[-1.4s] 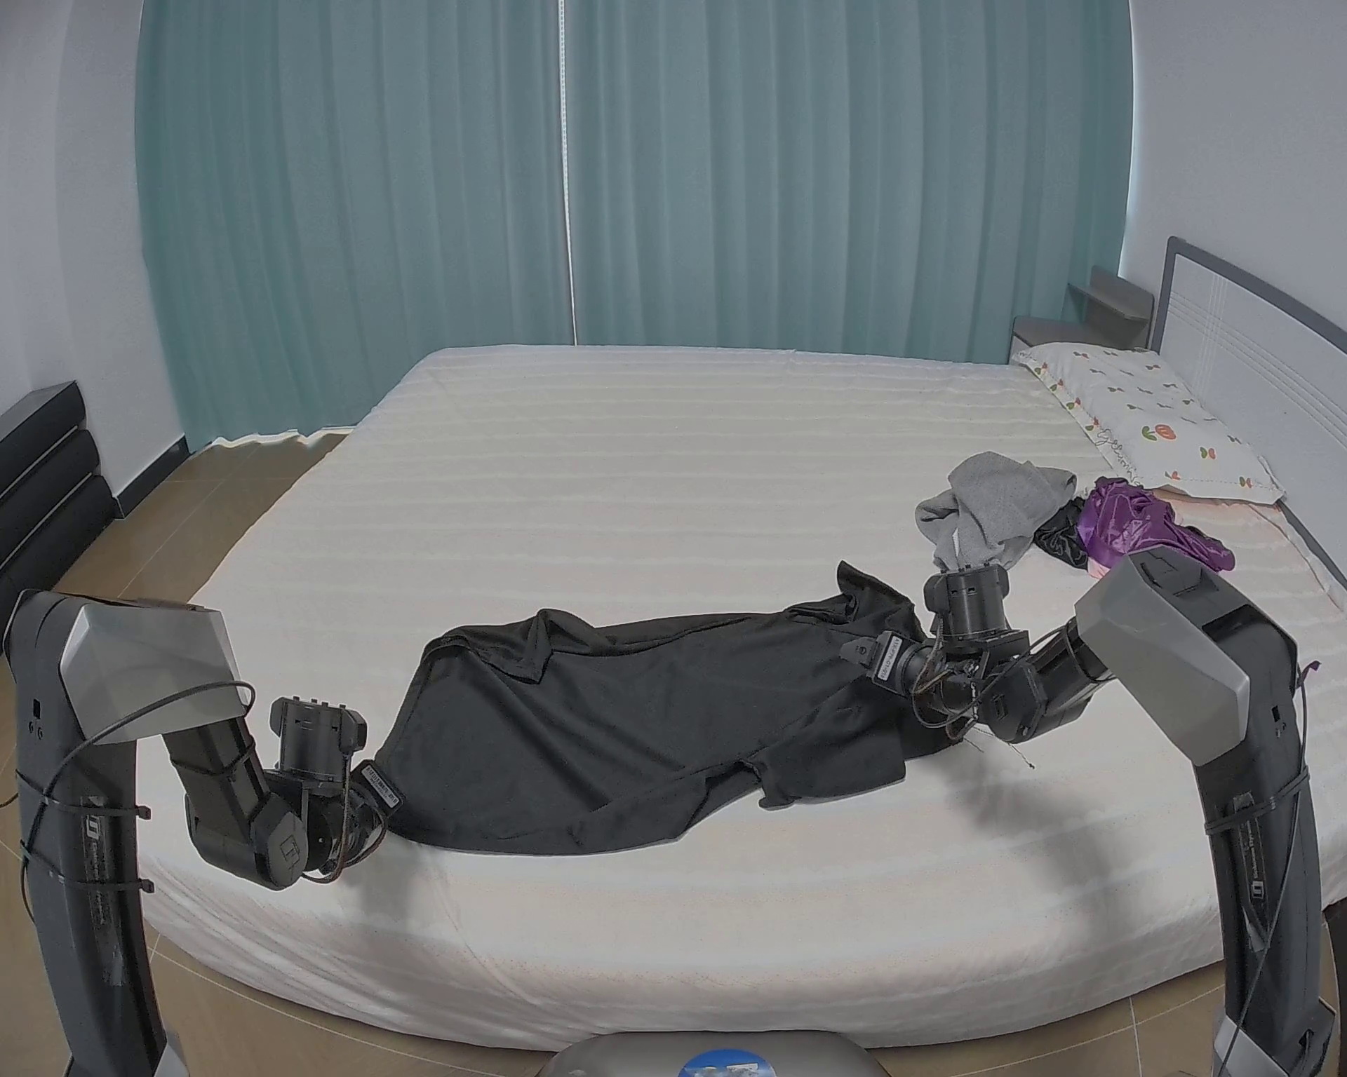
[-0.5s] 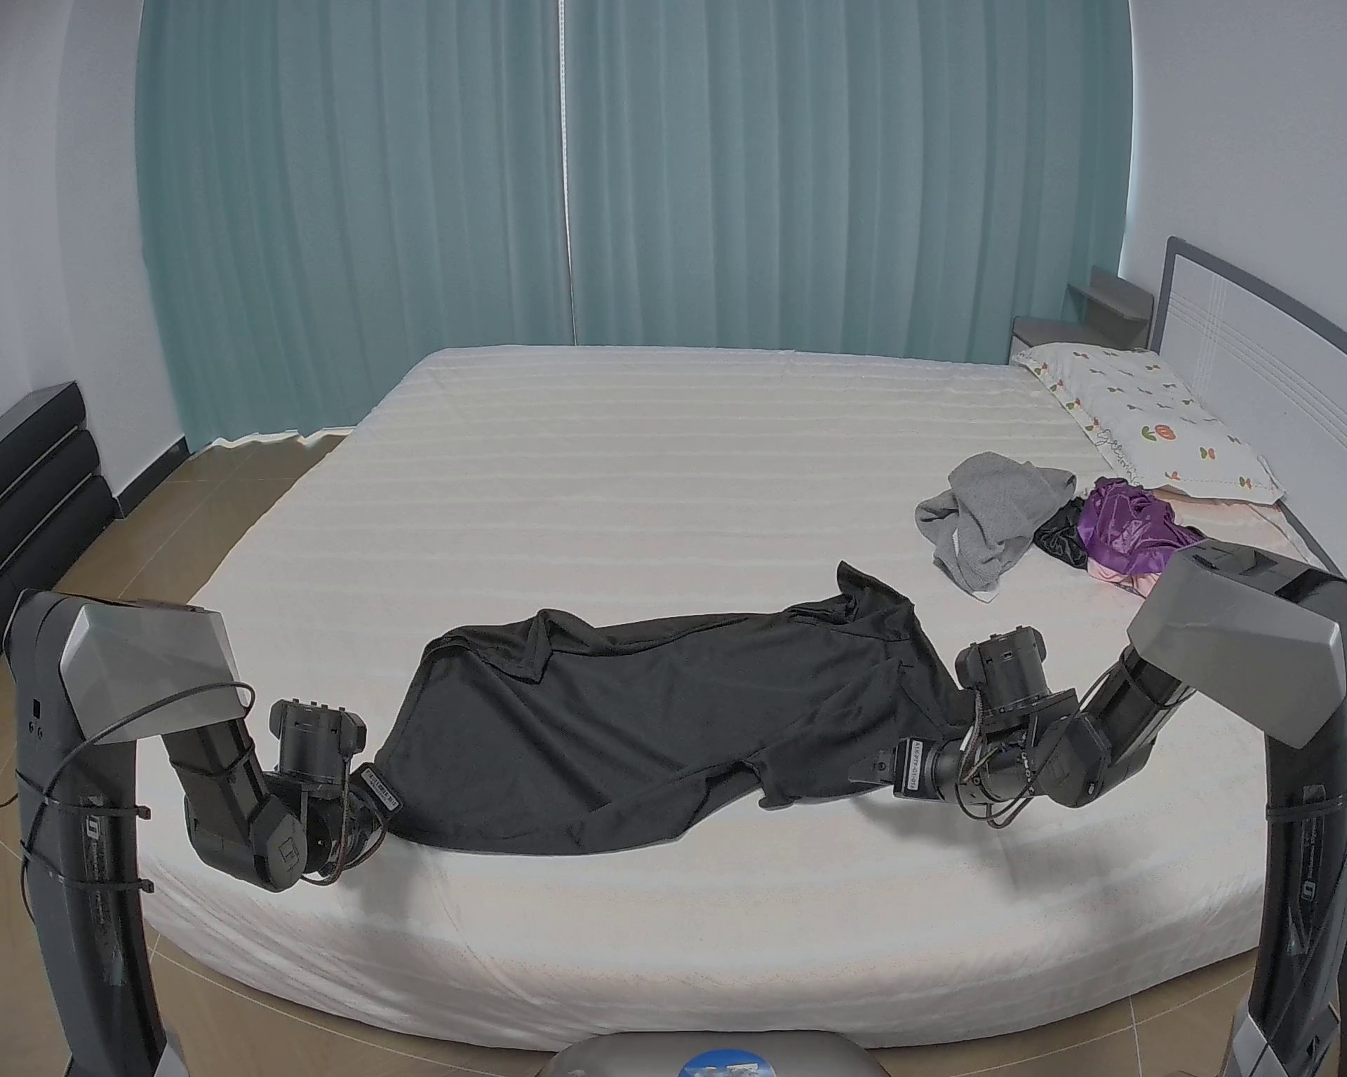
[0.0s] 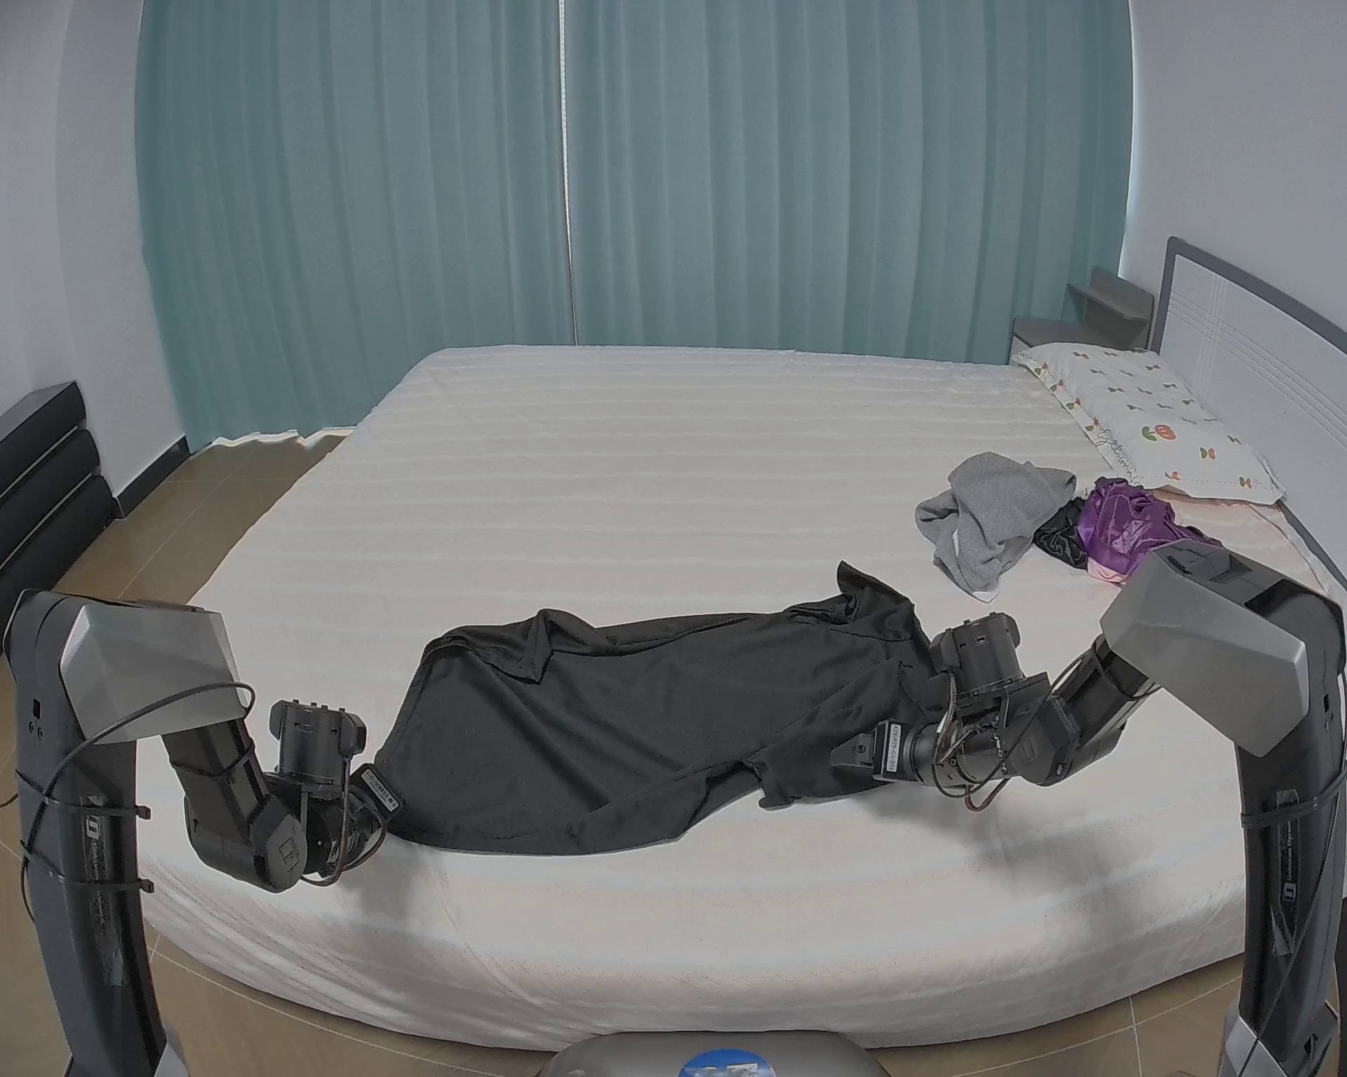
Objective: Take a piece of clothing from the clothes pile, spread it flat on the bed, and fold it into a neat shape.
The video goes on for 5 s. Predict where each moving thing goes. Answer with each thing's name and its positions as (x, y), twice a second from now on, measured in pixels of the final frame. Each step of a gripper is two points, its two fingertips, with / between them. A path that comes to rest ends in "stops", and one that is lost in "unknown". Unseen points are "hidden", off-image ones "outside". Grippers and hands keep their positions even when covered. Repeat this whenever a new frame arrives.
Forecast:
black T-shirt: (657, 721) (672, 733) (688, 745) (703, 757) (714, 799) (714, 804) (714, 809) stops
robot's left gripper: (370, 812)/(374, 808) (370, 812)/(374, 809) (362, 818)/(366, 815) (340, 856)/(345, 855) (334, 904)/(340, 904) (343, 915)/(349, 915) (348, 918)/(353, 918) (347, 921)/(353, 921) (347, 925)/(353, 924) (349, 933)/(355, 933) (357, 940)/(363, 940)
robot's right gripper: (837, 759)/(915, 770) (870, 770)/(878, 772) (917, 784)/(922, 786) (1012, 854)/(1016, 855) (1043, 948)/(1047, 949) (1015, 954)/(1020, 954) (970, 933)/(1050, 941) (986, 878)/(1060, 893) (962, 870)/(1034, 881) (1008, 891)/(1012, 892) (1029, 922)/(1033, 923)

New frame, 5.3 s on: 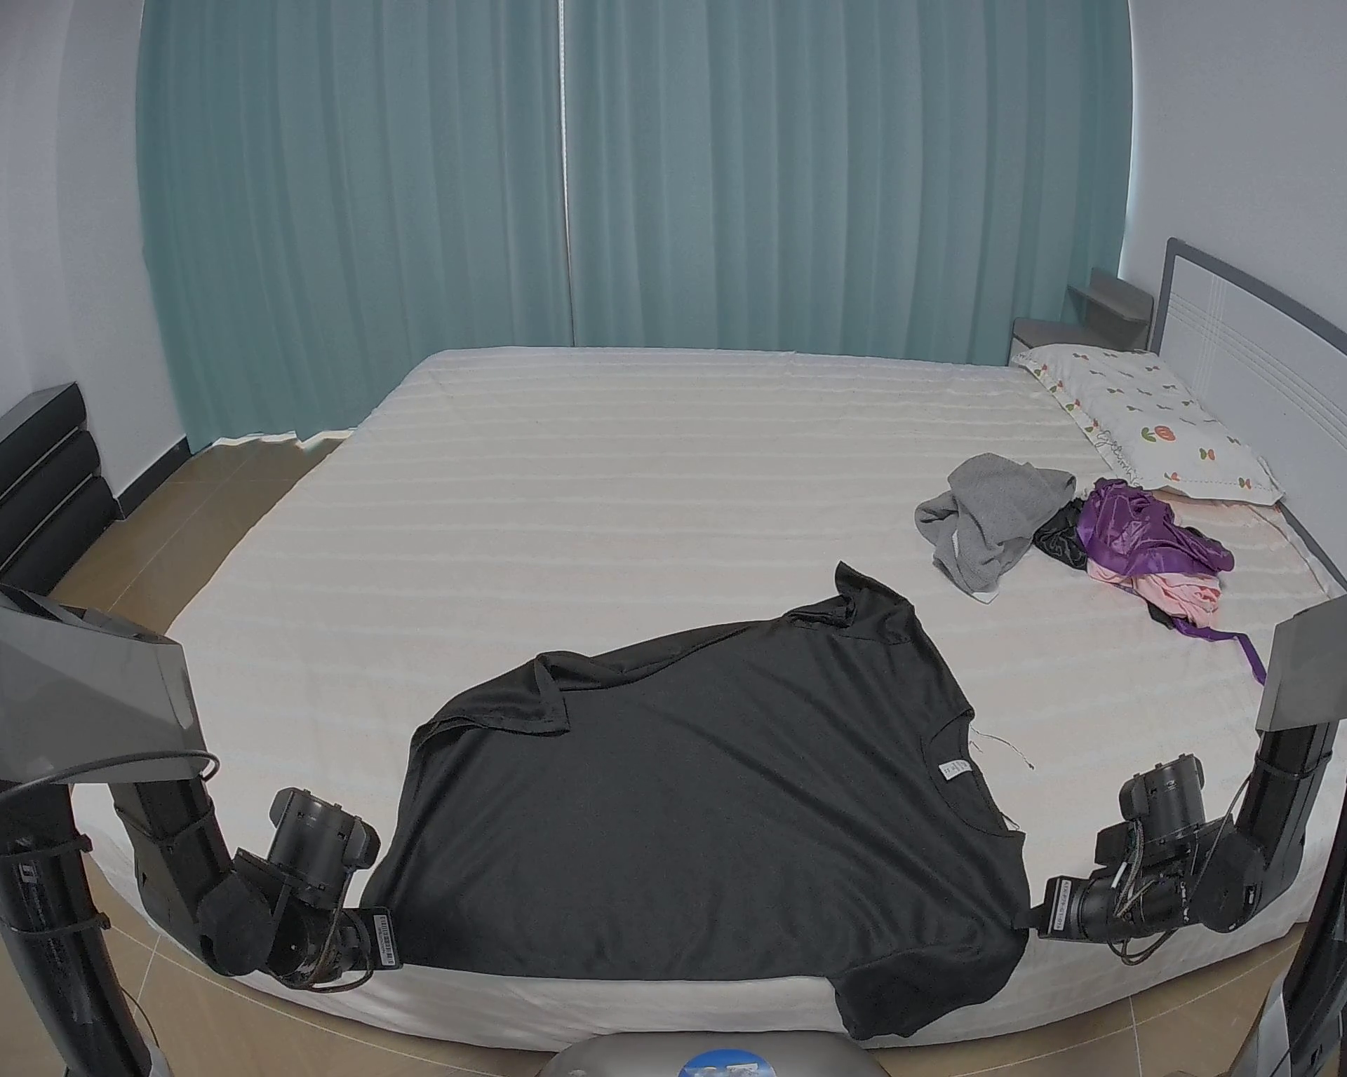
black T-shirt: (718, 816) (718, 816) (732, 817) (756, 818) (764, 839) (773, 860) (775, 865) (774, 864) (770, 860) (760, 848) (760, 848)
robot's left gripper: (355, 941)/(369, 941) (306, 902)/(402, 893) (309, 852)/(401, 828) (314, 847)/(404, 818) (325, 839)/(413, 803) (392, 799)/(478, 749) (500, 746)/(586, 700) (577, 776)/(664, 745) (546, 725)/(625, 690) (461, 638)/(528, 592) (450, 672)/(515, 626)
robot's right gripper: (1020, 923)/(1038, 926) (976, 853)/(1042, 883) (970, 835)/(1030, 873) (968, 842)/(1029, 879) (967, 845)/(1028, 882) (963, 853)/(1025, 889) (961, 864)/(1024, 900) stops

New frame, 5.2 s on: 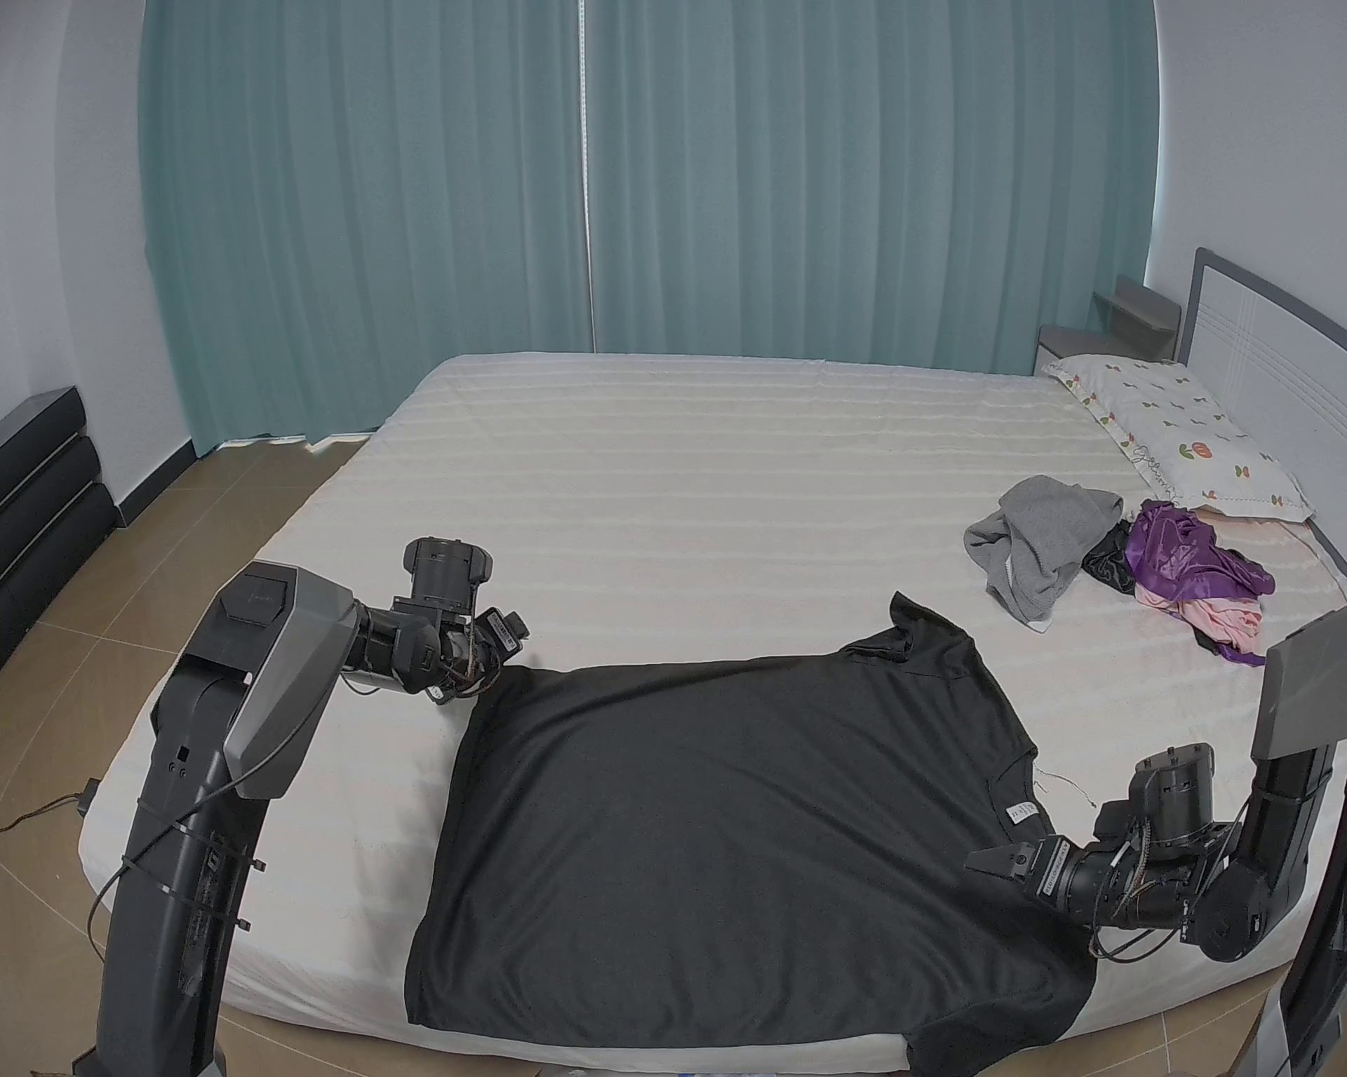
black T-shirt: (760, 848) (760, 846) (756, 841) (756, 841) (756, 841) (756, 841) (759, 826) (762, 806) (766, 787) (766, 796) (766, 805)
robot's left gripper: (458, 681)/(522, 636) (482, 660)/(485, 658) (468, 635)/(472, 632) (464, 641)/(467, 638) (465, 647)/(469, 644) (465, 650)/(468, 647) (463, 630)/(466, 627) (456, 585)/(459, 582) (467, 577)/(470, 574) (478, 610)/(482, 606) (456, 650)/(513, 600)
robot's right gripper: (970, 862)/(1029, 898) (953, 786)/(1015, 822) (926, 668)/(991, 704) (937, 627)/(1002, 657) (945, 634)/(1006, 664) (969, 660)/(973, 662) (994, 596)/(998, 598) (1010, 525)/(1014, 528) (997, 555)/(1001, 558) (985, 603)/(990, 606) (957, 594)/(1016, 629)

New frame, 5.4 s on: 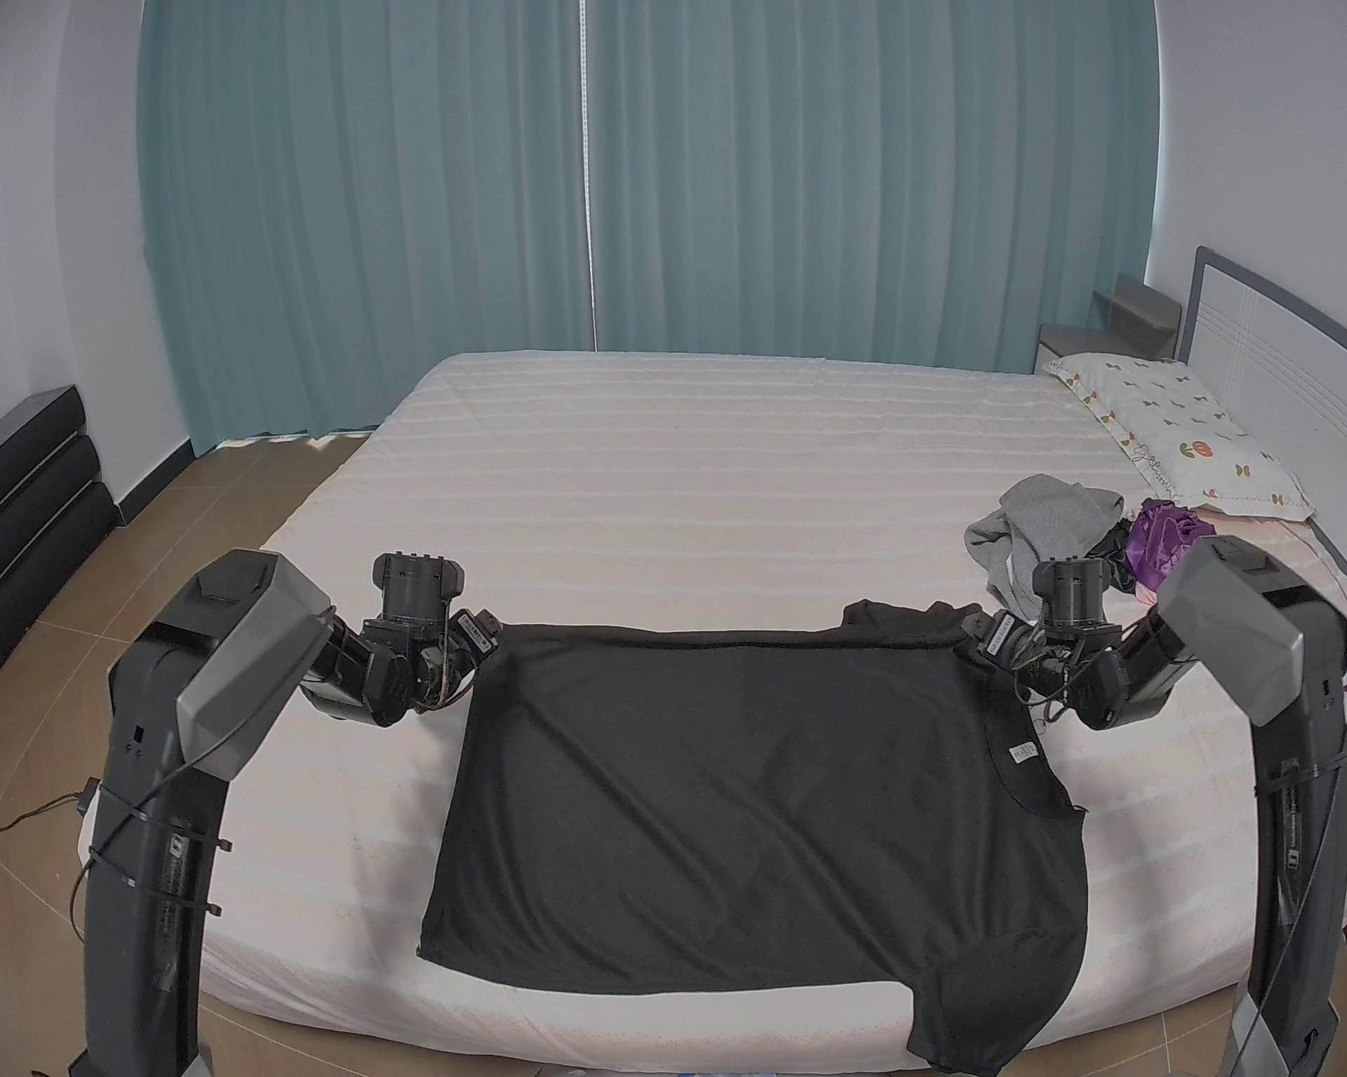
black T-shirt: (766, 812) (766, 812) (760, 798) (753, 782) (746, 765) (737, 765) (726, 770) stops
robot's left gripper: (436, 682)/(496, 630) (404, 758)/(475, 703) (386, 878)/(454, 814) (398, 900)/(465, 837) (405, 902)/(472, 837) (389, 894)/(449, 827) (373, 903)/(441, 847) (372, 892)/(446, 846) (387, 885)/(446, 850) (396, 873)/(401, 870) (400, 879)/(404, 876)
robot's right gripper: (969, 628)/(1030, 668) (1000, 715)/(1059, 763) (1017, 799)/(1063, 854) (1002, 823)/(1046, 881) (1000, 830)/(1045, 887) (1000, 834)/(1046, 890) (1000, 835)/(1046, 892) (1001, 836)/(1047, 892) (1000, 836)/(1046, 892) (1005, 839)/(1055, 891) (987, 851)/(1045, 892)

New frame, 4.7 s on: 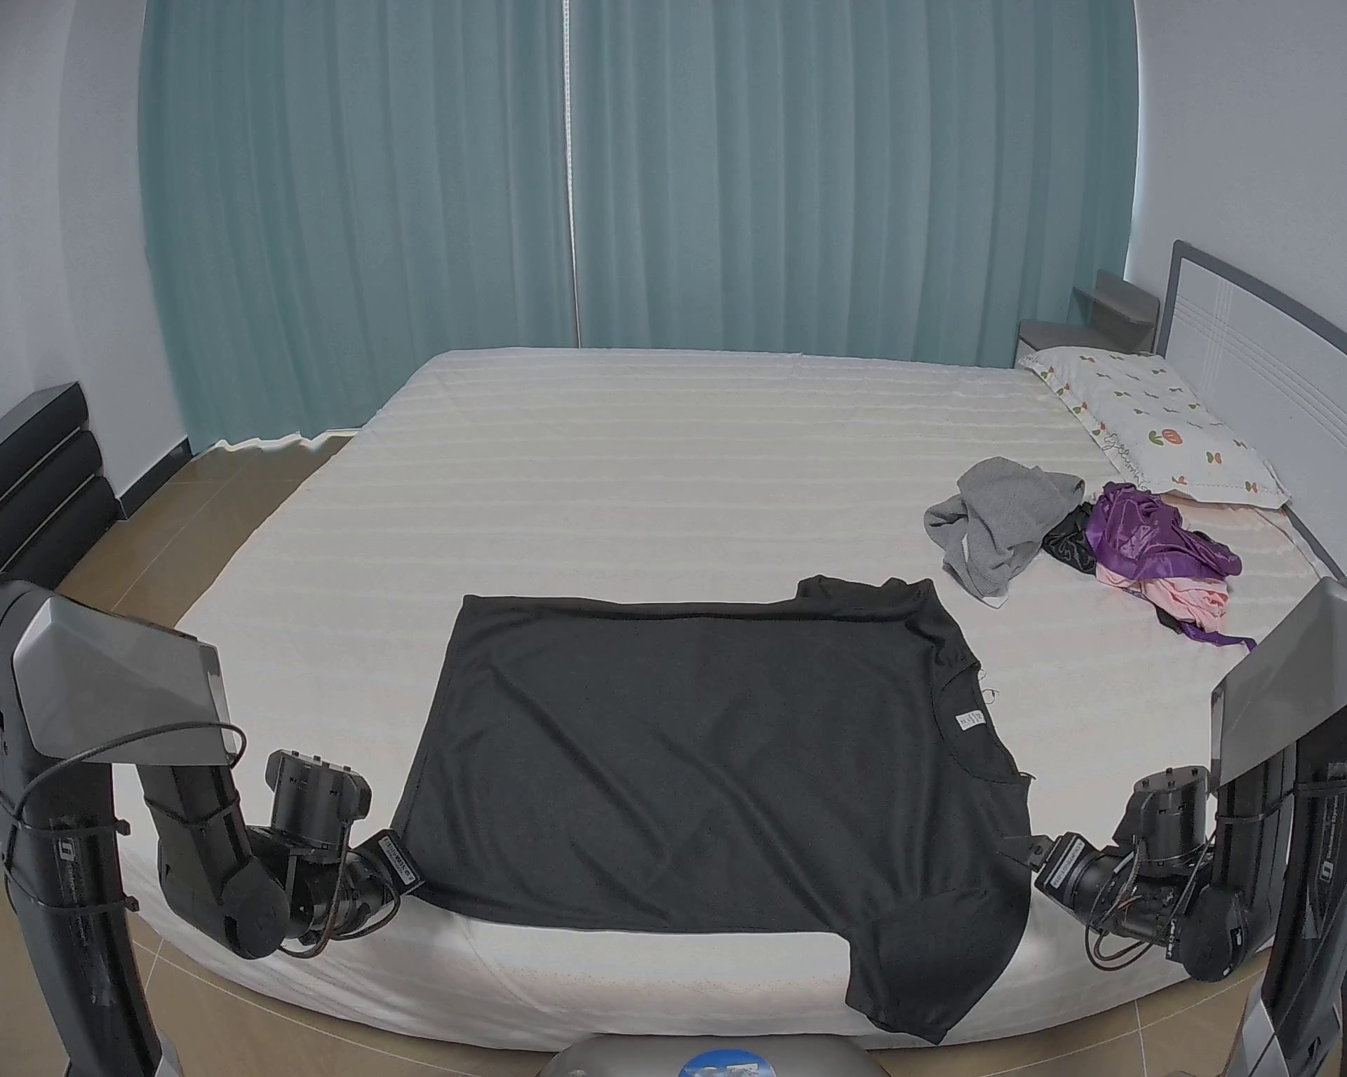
robot's left gripper: (396, 878)/(401, 875) (399, 883)/(403, 880) (398, 886)/(403, 883) (398, 886)/(403, 883) (399, 886)/(403, 883) (399, 887)/(403, 884) (398, 889)/(403, 886) (398, 889)/(403, 886) (398, 890)/(403, 887) (395, 887)/(400, 884) (372, 898)/(377, 895)
robot's right gripper: (1005, 848)/(1061, 893) (978, 838)/(1038, 876) (1011, 839)/(1018, 843) (1011, 781)/(1015, 783) (985, 755)/(1021, 775) (988, 821)/(1046, 841) (963, 861)/(1023, 874) (954, 874)/(1014, 886) (993, 876)/(997, 876) (1020, 891)/(1023, 892) (1032, 935)/(1036, 936)

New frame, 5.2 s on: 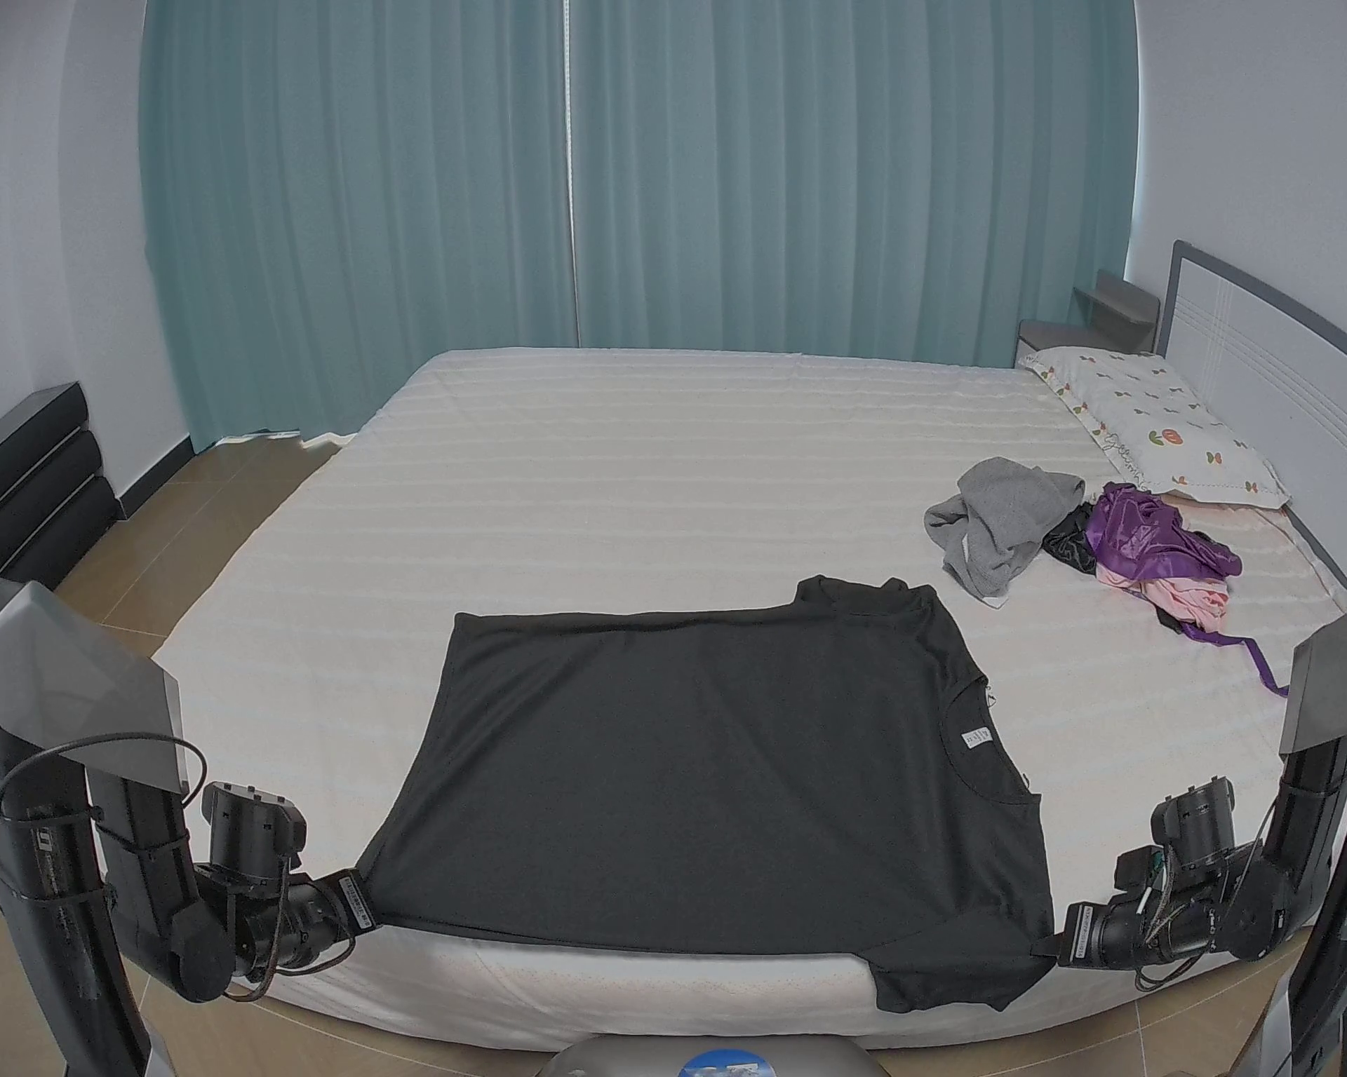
black T-shirt: (726, 787) (728, 807) (730, 824) (730, 843) (730, 864) (730, 861) (726, 842) (721, 821) stops
robot's left gripper: (357, 904)/(362, 902) (347, 926)/(352, 925) (340, 954)/(346, 953) (327, 974)/(333, 974) (312, 994)/(318, 996) (304, 989)/(311, 990) (320, 904)/(326, 903) (328, 878)/(334, 877) (316, 886)/(322, 885) (326, 878)/(332, 877) (344, 846)/(350, 845)
robot's right gripper: (1038, 949)/(1042, 949) (1057, 961)/(1061, 961) (1068, 969)/(1072, 969) (1079, 977)/(1083, 976) (1096, 990)/(1100, 989) (1099, 977)/(1104, 976) (1085, 880)/(1089, 880) (1078, 859)/(1082, 859) (1078, 887)/(1083, 887) (1073, 864)/(1078, 864) (1047, 835)/(1052, 836)

